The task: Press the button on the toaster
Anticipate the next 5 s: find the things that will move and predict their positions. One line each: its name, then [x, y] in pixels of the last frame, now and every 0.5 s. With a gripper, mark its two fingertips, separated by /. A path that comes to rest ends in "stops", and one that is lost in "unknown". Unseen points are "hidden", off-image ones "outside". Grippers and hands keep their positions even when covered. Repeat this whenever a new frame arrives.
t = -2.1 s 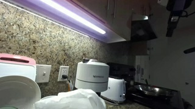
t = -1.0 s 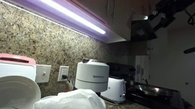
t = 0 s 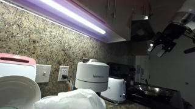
gripper: [157, 56]/[149, 51] [150, 67]/[141, 62] [139, 67]/[131, 59] [142, 70]/[134, 62] [135, 68]/[127, 59] [124, 74]/[115, 64] [128, 87]/[118, 78] [133, 97]/[123, 88] [138, 100]/[128, 91] [141, 107]/[130, 98] [136, 102]/[132, 99]

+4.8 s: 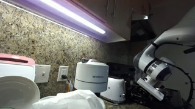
gripper: [137, 104]/[131, 99] [133, 100]/[133, 100] [133, 99]/[133, 99] [133, 100]/[133, 100] [132, 98]/[132, 97] [130, 95]/[130, 95] [128, 94]/[128, 94] [130, 96]/[130, 96] [131, 99]/[131, 99] [128, 95]/[128, 95] [128, 97]/[128, 97]

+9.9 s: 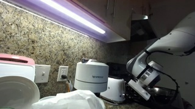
gripper: [126, 98]/[126, 98] [127, 99]/[127, 99] [127, 98]/[127, 98] [126, 97]/[126, 97] [126, 97]/[126, 97] [126, 96]/[126, 96] [126, 96]/[126, 96] [126, 96]/[126, 96] [126, 96]/[126, 96] [130, 102]/[130, 102] [127, 98]/[127, 98]

